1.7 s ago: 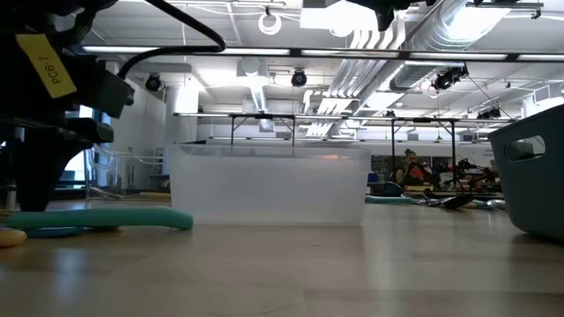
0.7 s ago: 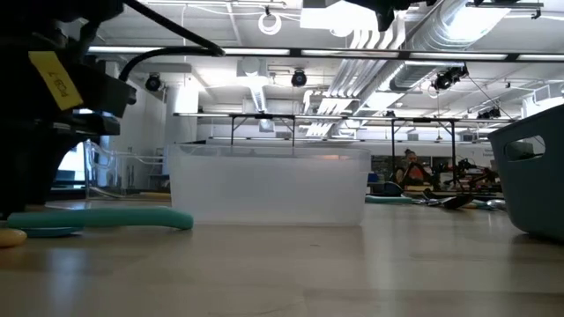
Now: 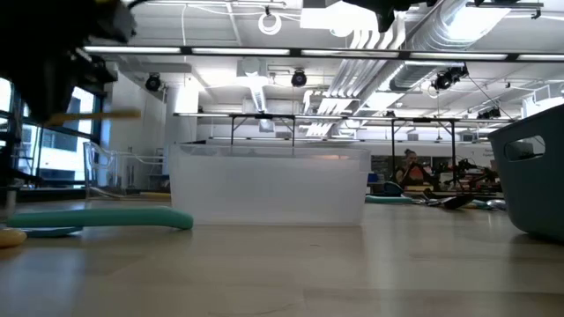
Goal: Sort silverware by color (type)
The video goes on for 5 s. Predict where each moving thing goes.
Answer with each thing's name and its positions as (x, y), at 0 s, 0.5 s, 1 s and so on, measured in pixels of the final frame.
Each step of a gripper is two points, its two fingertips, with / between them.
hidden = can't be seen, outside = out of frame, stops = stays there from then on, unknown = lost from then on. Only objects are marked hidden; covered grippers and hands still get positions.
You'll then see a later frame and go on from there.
metal spoon with wooden handle: (72, 117) (157, 36) (203, 5) (223, 6) (225, 19) (200, 80) (167, 144) (155, 167) (149, 188) (148, 191) (147, 194)
robot's left gripper: (61, 120)/(57, 119) outside outside outside outside (211, 81)/(212, 81) (175, 143)/(176, 144) (168, 168)/(168, 168) (159, 185)/(160, 186) stops
robot's right gripper: outside outside outside outside outside outside (335, 2)/(335, 2) (331, 9)/(331, 9) stops

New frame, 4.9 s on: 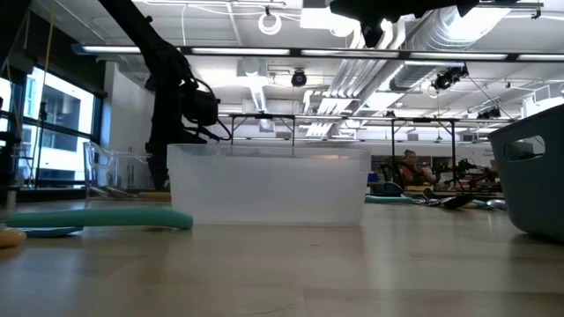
robot's left gripper: (159, 185)/(159, 187) (160, 178)/(159, 180) (199, 103)/(203, 101) (204, 41)/(209, 36) (221, 0)/outside outside stops
robot's right gripper: (331, 9)/(331, 9) (331, 9)/(331, 9) (332, 10)/(332, 10) (332, 10)/(332, 10) (330, 5)/(330, 5) (329, 0)/(329, 0) outside outside (328, 3)/(328, 12) (328, 12)/(330, 27) (401, 107)/(411, 111)

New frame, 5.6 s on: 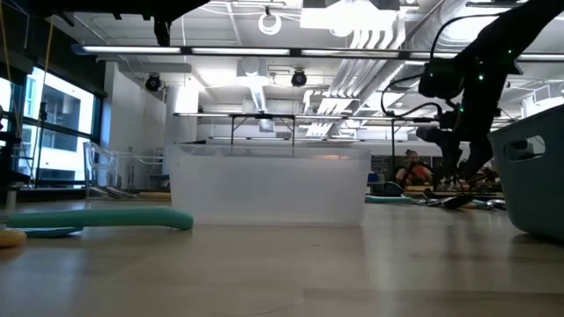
metal utensil with wooden handle: (451, 203) (451, 203) (451, 203) (440, 203) (433, 203) stops
dark serving spoon: (458, 202) (458, 202) (457, 202) (441, 202) (431, 202) stops
metal utensil with teal handle: (471, 203) (471, 203) (470, 203) (460, 202) (454, 202) stops
robot's right gripper: (450, 179)/(465, 180) (462, 194)/(478, 193) (457, 199)/(471, 197) (444, 198)/(459, 198) (423, 180)/(436, 181) (421, 195)/(434, 196) (422, 198)/(433, 198) (423, 201)/(434, 201) (422, 198)/(433, 199) (422, 197)/(433, 197) (423, 203)/(434, 203)

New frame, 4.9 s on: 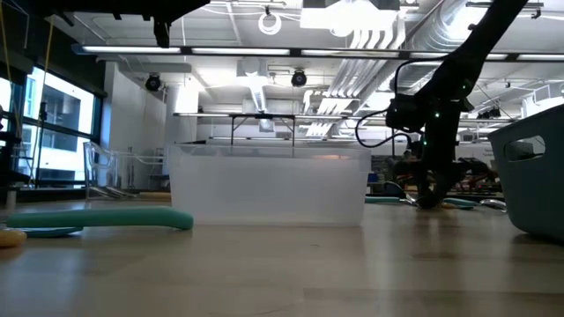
metal utensil with wooden handle: (433, 203) (432, 203) (431, 203) (422, 176) (406, 130) (371, 78) (337, 27) (321, 7) (317, 8) (314, 9) (310, 10)
dark serving spoon: (428, 202) (427, 202) (426, 202) (419, 201) (412, 201) stops
robot's left gripper: outside outside outside outside outside (210, 1)/(210, 1) outside (228, 1)/(228, 1) (233, 5)/outside (283, 2)/outside (304, 1)/outside
robot's right gripper: (423, 203)/(435, 203) (425, 203)/(431, 203) (428, 204)/(430, 204) (420, 181)/(422, 181) (404, 124)/(406, 125) (366, 84)/(367, 85) (322, 3)/(322, 5) outside outside outside outside

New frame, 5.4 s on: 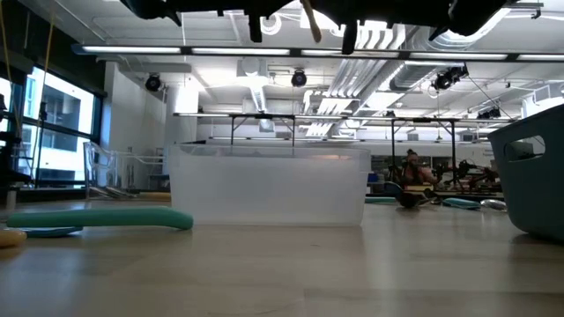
metal utensil with wooden handle: (308, 11) (284, 20) (255, 22) (221, 10) (207, 5) (206, 4) (207, 5) (197, 57) (173, 112) (161, 151) (163, 169)
robot's left gripper: outside (302, 1)/(302, 1) (252, 1)/(252, 0) outside outside outside outside (207, 50)/(208, 49) (177, 116)/(177, 116) (168, 156)/(168, 156) (176, 169)/(176, 169)
robot's right gripper: outside outside/(302, 9) outside/(325, 20) outside outside outside outside outside outside outside outside

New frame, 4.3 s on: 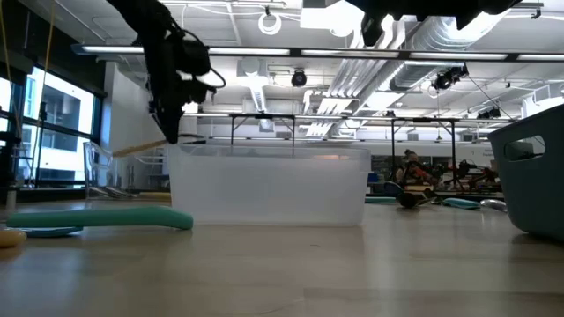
metal utensil with wooden handle: (160, 144) (163, 162) (165, 177) (168, 189) stops
robot's left gripper: (172, 143)/(172, 143) (170, 164)/(170, 164) (176, 181)/(175, 181) (173, 190)/(173, 191) (174, 190)/(172, 191) (174, 189)/(171, 192) (171, 185)/(168, 189) (184, 142)/(183, 144) (212, 61)/(215, 55) (214, 47)/(217, 37) outside
robot's right gripper: outside outside outside outside outside outside outside (335, 2)/(335, 2) (336, 7)/(336, 7) stops

